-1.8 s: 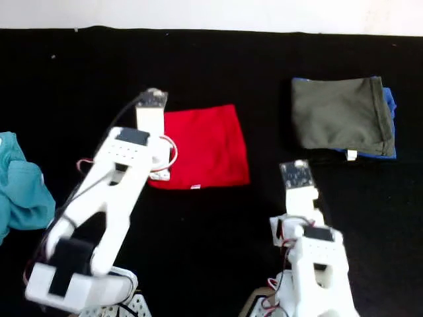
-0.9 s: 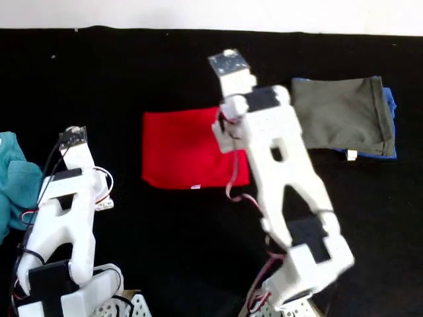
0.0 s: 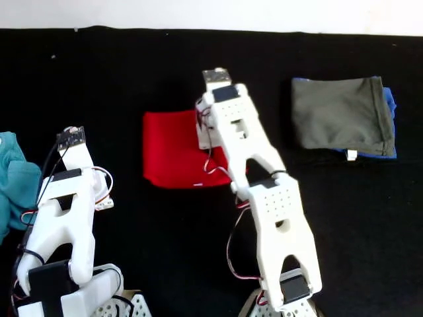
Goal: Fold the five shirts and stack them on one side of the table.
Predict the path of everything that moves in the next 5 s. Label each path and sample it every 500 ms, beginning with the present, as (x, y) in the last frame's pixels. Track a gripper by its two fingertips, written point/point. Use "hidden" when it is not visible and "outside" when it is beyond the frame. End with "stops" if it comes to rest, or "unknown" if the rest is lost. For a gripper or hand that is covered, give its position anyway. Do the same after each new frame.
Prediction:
red folded shirt: (196, 147) (259, 110) (336, 93) (343, 108) stops
left gripper: (86, 197)/(99, 193) (86, 197)/(99, 193) (86, 197)/(99, 193) (86, 197)/(99, 193) (86, 197)/(99, 193) (86, 197)/(99, 193) (86, 197)/(99, 193) (86, 197)/(99, 193) (86, 197)/(99, 193) (53, 204)/(76, 195) (28, 205)/(56, 193)
right gripper: (213, 141)/(220, 139) (276, 90)/(284, 90) (349, 79)/(356, 79) (371, 99)/(380, 100) (378, 73)/(396, 76) (351, 66)/(370, 66) (306, 72)/(324, 71) (273, 140)/(288, 137) (262, 205)/(274, 201) stops

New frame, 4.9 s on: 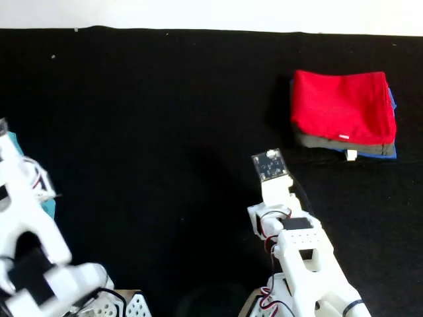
teal printed shirt: (18, 189) (16, 184) (49, 164) (128, 148) (160, 162) (152, 173) (146, 173) (146, 173) (157, 175) (174, 178) (192, 182)
white shirt: hidden hidden (30, 149) (44, 150) (53, 151) stops
left gripper: (26, 210)/(58, 197) (34, 186)/(46, 180) (80, 135)/(86, 132) (134, 88)/(141, 86) (118, 122)/(128, 118) (82, 176)/(98, 171) (73, 193)/(90, 188) (73, 194)/(90, 189) (82, 190)/(100, 185) (97, 182)/(116, 180) (113, 175)/(132, 174)
right gripper: (262, 206)/(274, 203) (262, 206)/(274, 203) (262, 206)/(274, 203) (262, 206)/(274, 203) (262, 206)/(274, 203) (229, 200)/(243, 191) (189, 202)/(205, 189) (185, 199)/(196, 190) (209, 184)/(215, 180) (239, 168)/(246, 164) (270, 152)/(276, 149)

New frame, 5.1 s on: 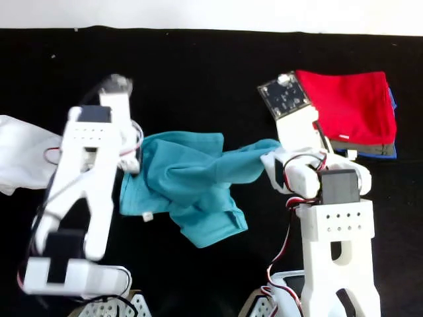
teal printed shirt: (195, 182) (195, 182) (195, 182) (195, 182) (195, 177) (204, 151) (218, 129) (229, 136) (231, 172) (228, 162) (210, 143)
left gripper: (116, 173)/(135, 173) (115, 188)/(135, 190) (119, 202)/(137, 205) (133, 210)/(140, 212) (119, 190)/(125, 192) (95, 127)/(101, 126) (72, 90)/(80, 88) (50, 103)/(59, 101) (32, 137)/(42, 136) (69, 128)/(77, 126) (80, 95)/(87, 93)
right gripper: (276, 149)/(282, 146) (276, 148)/(282, 145) (276, 147)/(282, 145) (275, 148)/(282, 146) (277, 143)/(283, 140) (302, 91)/(311, 89) (353, 51)/(367, 48) (387, 69)/(404, 66) (406, 135)/(421, 133) (372, 45)/(389, 38) (297, 27)/(306, 23)

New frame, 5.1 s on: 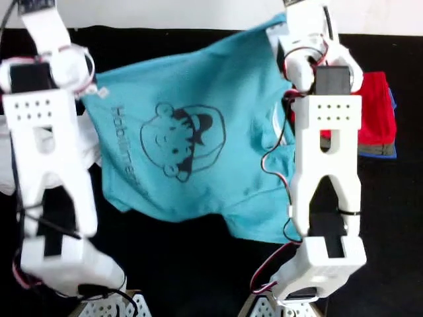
teal printed shirt: (206, 139) (207, 141) (209, 148) (210, 149) (210, 149) (210, 148) (210, 148) (210, 148) (211, 154) (211, 160) (211, 160)
white shirt: (53, 151) (53, 151) (48, 155) (31, 165) (12, 176) stops
left gripper: (82, 89)/(89, 87) (80, 98)/(97, 94) (52, 143)/(74, 135) (20, 165)/(33, 153) (19, 157)/(28, 145) (100, 129)/(120, 127) (121, 123)/(135, 122) (132, 121)/(140, 121) (125, 121)/(138, 120) (118, 120)/(137, 120) (117, 116)/(135, 116)
right gripper: (282, 23)/(290, 20) (279, 36)/(286, 33) (274, 48)/(281, 45) (273, 48)/(280, 46) (273, 48)/(280, 46) (273, 48)/(280, 46) (273, 48)/(280, 46) (272, 52)/(280, 49) (270, 69)/(277, 66) (267, 86)/(275, 83) (266, 88)/(273, 85)

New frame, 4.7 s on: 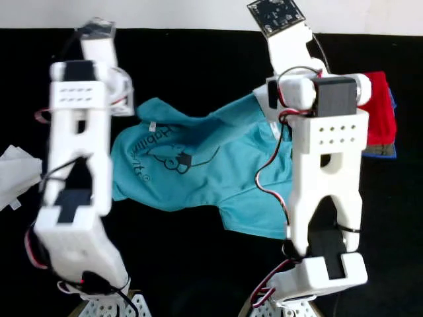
teal printed shirt: (211, 162) (211, 159) (211, 155) (211, 150) (210, 142) (217, 146) (211, 151) (193, 154) (188, 150) (183, 146) (182, 150)
left gripper: (116, 120)/(136, 120) (118, 114)/(134, 113) (121, 107)/(131, 106) (115, 102)/(121, 102) (74, 109)/(81, 107) (32, 125)/(39, 123) (14, 130)/(22, 128) (33, 121)/(41, 119) (51, 120)/(58, 119) (68, 120)/(74, 118) (74, 138)/(82, 136)
right gripper: (266, 93)/(274, 90) (266, 84)/(273, 81) (265, 76)/(273, 72) (267, 62)/(274, 59) (283, 42)/(293, 39) (333, 66)/(349, 63) (338, 55)/(355, 51) (290, 26)/(303, 21) (263, 49)/(273, 45) (237, 72)/(244, 69) (236, 100)/(244, 96)

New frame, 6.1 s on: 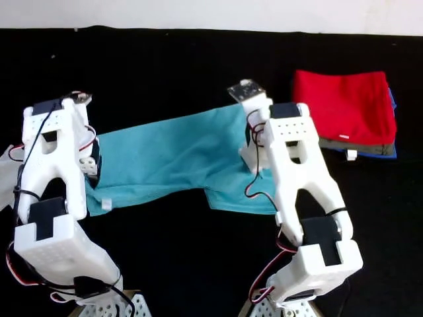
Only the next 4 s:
left gripper: (79, 188)/(96, 185) (74, 158)/(92, 155) (82, 147)/(100, 144) (91, 135)/(98, 133) (80, 141)/(94, 138) (79, 182)/(93, 183) (82, 192)/(93, 193) stops
right gripper: (249, 163)/(260, 159) (246, 130)/(264, 124) (230, 122)/(246, 114) (245, 109)/(252, 106) (251, 93)/(266, 88) (252, 126)/(268, 121) (216, 185)/(232, 174) (213, 189)/(223, 182) (224, 176)/(231, 172)

